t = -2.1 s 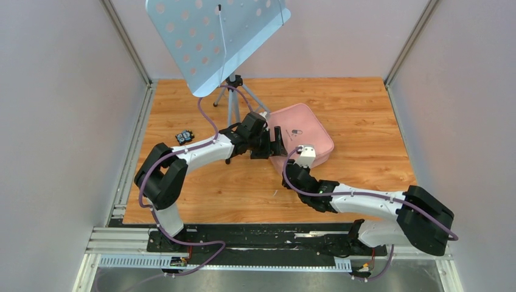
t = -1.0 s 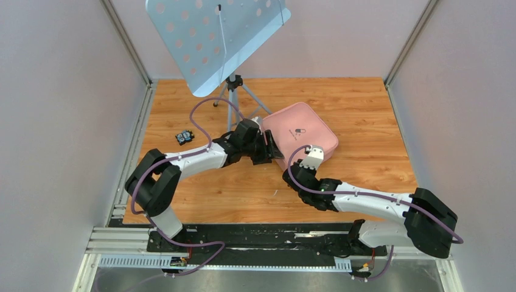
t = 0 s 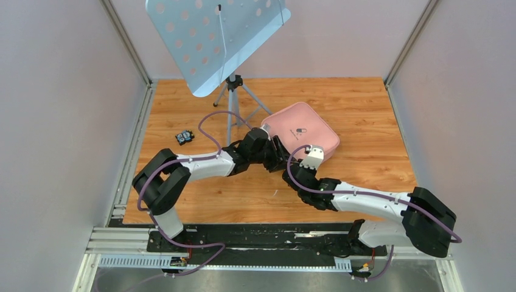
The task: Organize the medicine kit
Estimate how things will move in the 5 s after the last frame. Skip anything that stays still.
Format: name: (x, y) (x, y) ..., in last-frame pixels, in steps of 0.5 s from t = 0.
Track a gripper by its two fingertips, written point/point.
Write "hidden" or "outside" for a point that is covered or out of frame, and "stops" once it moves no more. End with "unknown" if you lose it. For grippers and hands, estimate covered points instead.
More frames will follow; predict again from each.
pink medicine kit case: (301, 136) (301, 136) (300, 137) (299, 138) (296, 141) (293, 143) (292, 145) (292, 147) (293, 147) (293, 147) (297, 149)
robot's left gripper: (288, 166)/(296, 160) (292, 164)/(292, 164) (291, 164)/(291, 164) (288, 164)/(288, 164) (283, 165)/(283, 165) (276, 166)/(276, 166) (270, 167)/(270, 167) (260, 170)/(260, 170) (259, 171)/(259, 171) (256, 170)/(264, 167) (262, 163)/(270, 161)
robot's right gripper: (293, 173)/(294, 173) (296, 174)/(297, 174) (298, 174)/(299, 174) (298, 174)/(299, 175) (304, 174)/(304, 175) (317, 169)/(318, 169) (326, 163)/(327, 164) (330, 158)/(333, 160) (337, 149)/(348, 154) (309, 129)/(323, 133) (318, 142)/(325, 144)

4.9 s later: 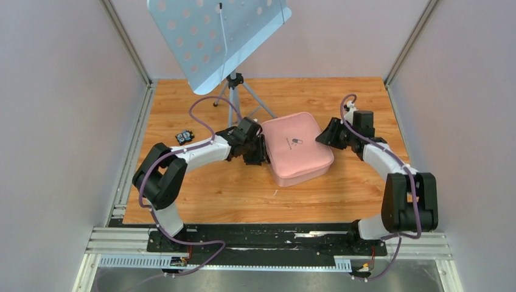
pink medicine kit case: (297, 148) (302, 156) (293, 157) (288, 160) (286, 163) (275, 160) (271, 159) stops
robot's left gripper: (262, 164)/(270, 162) (263, 151)/(272, 150) (249, 155)/(260, 154) (248, 164)/(259, 163) (248, 172)/(264, 170) (241, 187)/(260, 181) (238, 187)/(255, 178) (243, 182)/(259, 173) (244, 182)/(260, 173) (245, 183)/(261, 174) (249, 182)/(257, 176)
robot's right gripper: (316, 139)/(323, 141) (321, 166)/(326, 169) (312, 164)/(315, 167) (314, 161)/(317, 164) (318, 169)/(319, 171) (297, 174)/(299, 177) (295, 171)/(302, 175) (284, 211)/(295, 208) (276, 200)/(285, 197) (279, 194)/(280, 194) (278, 194)/(279, 194)

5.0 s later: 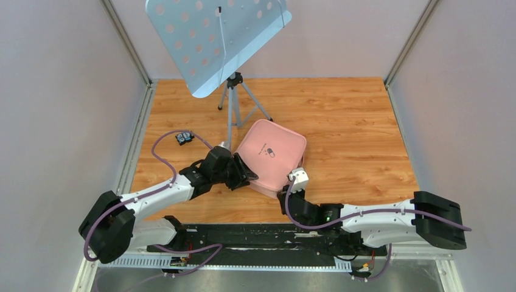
robot's left gripper: (249, 182)/(257, 176) (253, 177)/(253, 177) (251, 177)/(251, 177) (248, 179)/(248, 179) stops
robot's right gripper: (278, 194)/(279, 194) (278, 194)/(279, 193) (283, 192)/(284, 191) (292, 185)/(293, 185) (300, 181)/(301, 181) (286, 189)/(293, 186) (281, 190)/(287, 185) (283, 185)/(289, 181) (285, 182)/(286, 182) (289, 174)/(289, 174) (292, 169)/(292, 169)

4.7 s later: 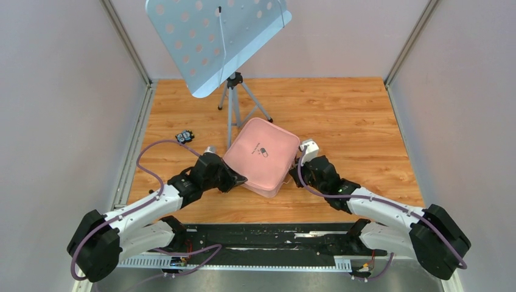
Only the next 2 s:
robot's left gripper: (245, 179)/(245, 179) (245, 179)/(245, 179) (245, 179)/(245, 179) (241, 182)/(245, 179) (231, 175)/(248, 167)
robot's right gripper: (291, 171)/(291, 170) (292, 168)/(293, 168) (294, 166)/(295, 166) (296, 163)/(311, 160) (307, 150)/(331, 153)

